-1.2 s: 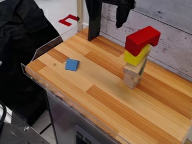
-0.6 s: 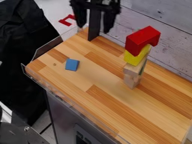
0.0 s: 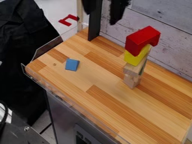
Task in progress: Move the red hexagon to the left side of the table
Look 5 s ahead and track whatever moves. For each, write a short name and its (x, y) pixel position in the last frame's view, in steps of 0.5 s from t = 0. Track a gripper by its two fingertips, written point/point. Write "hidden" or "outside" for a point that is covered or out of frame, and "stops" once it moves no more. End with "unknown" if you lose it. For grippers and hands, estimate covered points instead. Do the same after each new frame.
red arch block: (142, 40) (142, 40) (142, 40) (142, 40) (142, 40) (143, 41) (144, 42) (140, 32) (126, 25) (107, 32) (87, 38)
black robot gripper: (88, 14)/(112, 24) (116, 13)/(138, 27) (122, 18)/(144, 32) (126, 22)/(147, 36) (130, 28)/(150, 43) (132, 35)/(150, 48) (134, 39)/(148, 50) (129, 29)/(144, 38) (115, 23)/(131, 30) (97, 32)/(112, 37) (78, 40)/(94, 44)

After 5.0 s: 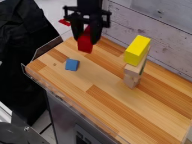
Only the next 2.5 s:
red arch block: (87, 38) (86, 41) (85, 44) (85, 47) (90, 50) (96, 52)
black robot gripper: (78, 40)/(94, 44) (83, 41)/(91, 46) (87, 43)/(88, 49) (92, 44)/(85, 51) (98, 46)/(88, 54) (105, 49)/(93, 57)

